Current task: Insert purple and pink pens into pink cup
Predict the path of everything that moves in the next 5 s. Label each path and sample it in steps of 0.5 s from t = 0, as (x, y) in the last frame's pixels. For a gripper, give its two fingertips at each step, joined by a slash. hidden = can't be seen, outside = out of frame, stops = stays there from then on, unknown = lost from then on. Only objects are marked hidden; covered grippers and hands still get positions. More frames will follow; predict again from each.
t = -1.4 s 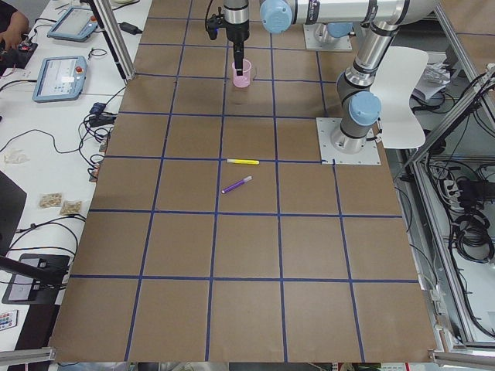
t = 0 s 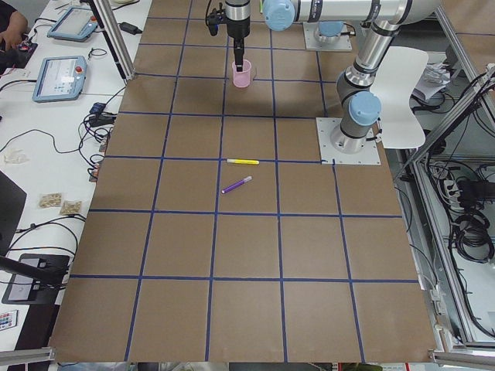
purple pen: (237, 185) (237, 185) (237, 185) (237, 185) (237, 185) (237, 185) (237, 184) (237, 182) (237, 180) (235, 176) (227, 157)
pink pen: hidden hidden hidden (233, 3) (232, 2) (231, 0) (229, 6) (227, 18) (225, 29) (228, 36) (233, 46)
robot's left gripper: (240, 72)/(240, 57) (233, 86)/(232, 70) (232, 136)/(225, 118) (230, 176)/(220, 157) (228, 191)/(219, 173) (230, 195)/(221, 179) (230, 195)/(223, 182) (232, 190)/(229, 186) (231, 186)/(229, 183) (227, 180)/(225, 177) (220, 163)/(218, 160)
robot's right gripper: outside outside (230, 1)/outside (232, 9)/(225, 2) (232, 10)/(228, 6) (230, 7)/(229, 6) (219, 2)/(218, 0) (212, 10)/(211, 8) (217, 27)/(215, 25) (224, 34)/(223, 32) (231, 40)/(229, 39)

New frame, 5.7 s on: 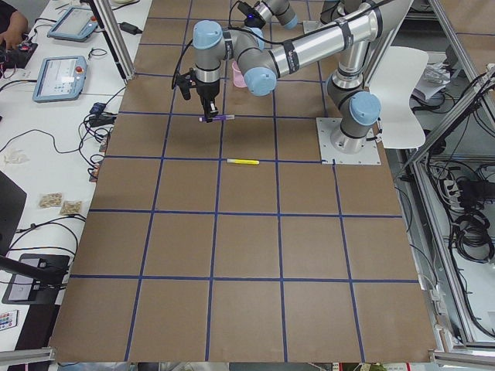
purple pen: (217, 118) (214, 95) (214, 79) (215, 66) (216, 54) (222, 56) (228, 58) (233, 62) (237, 67) (240, 72) (241, 73)
robot's left gripper: (210, 124)/(208, 121) (207, 99)/(205, 96) (207, 79)/(206, 77) (208, 68)/(206, 65) (210, 57)/(208, 55) (216, 60)/(214, 58) (224, 62)/(221, 60) (229, 62)/(227, 60) (231, 66)/(229, 64) (234, 67)/(229, 62) (235, 65)/(226, 54)
robot's right gripper: (231, 53)/(229, 51) (234, 54)/(231, 51) (231, 48)/(225, 40) (216, 21)/(213, 13) outside outside outside outside stops

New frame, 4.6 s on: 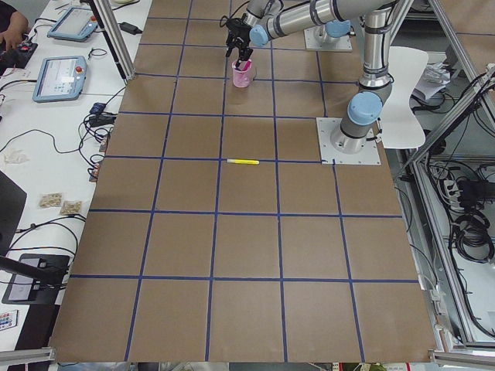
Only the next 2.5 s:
robot's left gripper: (235, 67)/(228, 60) (233, 65)/(225, 55) (224, 68)/(218, 58) (220, 74)/(215, 63) (224, 79)/(220, 66) (235, 78)/(232, 63)

